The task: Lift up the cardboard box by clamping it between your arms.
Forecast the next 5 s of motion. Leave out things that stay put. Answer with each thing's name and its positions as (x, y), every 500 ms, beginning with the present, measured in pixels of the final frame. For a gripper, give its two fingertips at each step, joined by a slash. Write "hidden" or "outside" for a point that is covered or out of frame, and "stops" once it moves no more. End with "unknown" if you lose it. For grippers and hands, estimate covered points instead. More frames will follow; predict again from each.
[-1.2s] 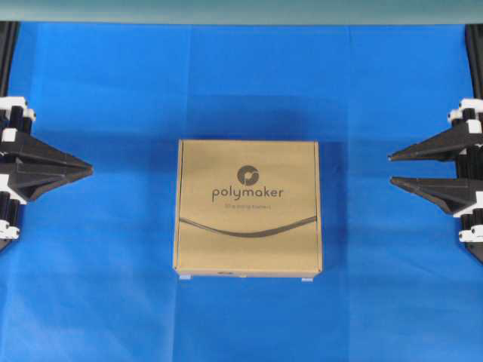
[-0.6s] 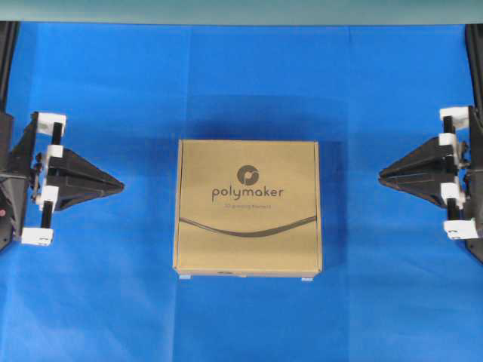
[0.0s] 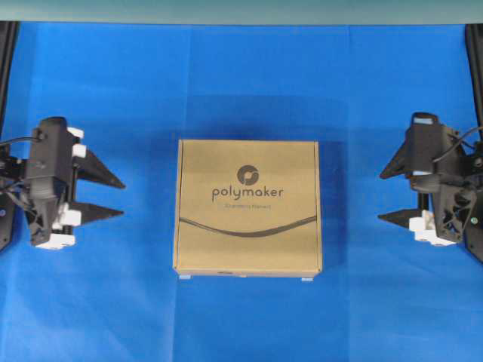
brown Polymaker cardboard box: (248, 207) (248, 207) (248, 207) (247, 207) (246, 207) (246, 206) (246, 197) (249, 179) (251, 161) stops
left gripper: (125, 186)/(124, 213) (132, 185)/(131, 225) (151, 185)/(150, 227) (167, 186)/(165, 229) (176, 185)/(174, 229) (176, 182)/(173, 226) (170, 167)/(166, 216) (158, 139)/(153, 197) (146, 111)/(139, 179) (147, 110)/(141, 178) (150, 113)/(144, 180)
right gripper: (380, 176)/(377, 216) (385, 176)/(382, 216) (358, 177)/(356, 218) (334, 179)/(333, 221) (318, 179)/(318, 222) (319, 178)/(319, 222) (327, 165)/(327, 214) (344, 138)/(345, 195) (361, 111)/(363, 177) (362, 111)/(364, 177) (360, 114)/(362, 180)

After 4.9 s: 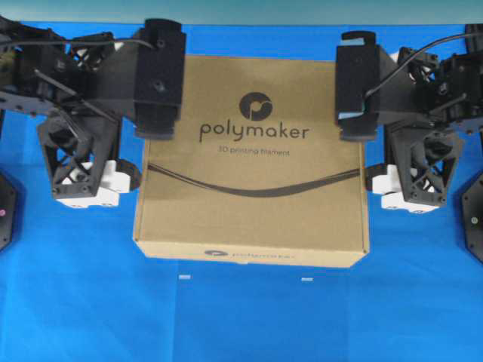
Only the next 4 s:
brown Polymaker cardboard box: (253, 162) (251, 172) (248, 182) (246, 192) (248, 200) (247, 205) stops
left gripper: (149, 110)/(142, 178) (157, 128)/(151, 189) (165, 145)/(160, 200) (173, 163)/(170, 210) (178, 173)/(175, 218) (178, 180)/(175, 224) (169, 182)/(167, 225) (149, 179)/(148, 220) (130, 176)/(129, 215)
right gripper: (362, 112)/(365, 178) (349, 128)/(351, 188) (336, 145)/(337, 198) (322, 161)/(323, 208) (322, 169)/(323, 215) (320, 176)/(320, 220) (325, 180)/(325, 222) (345, 182)/(343, 220) (364, 184)/(361, 219)

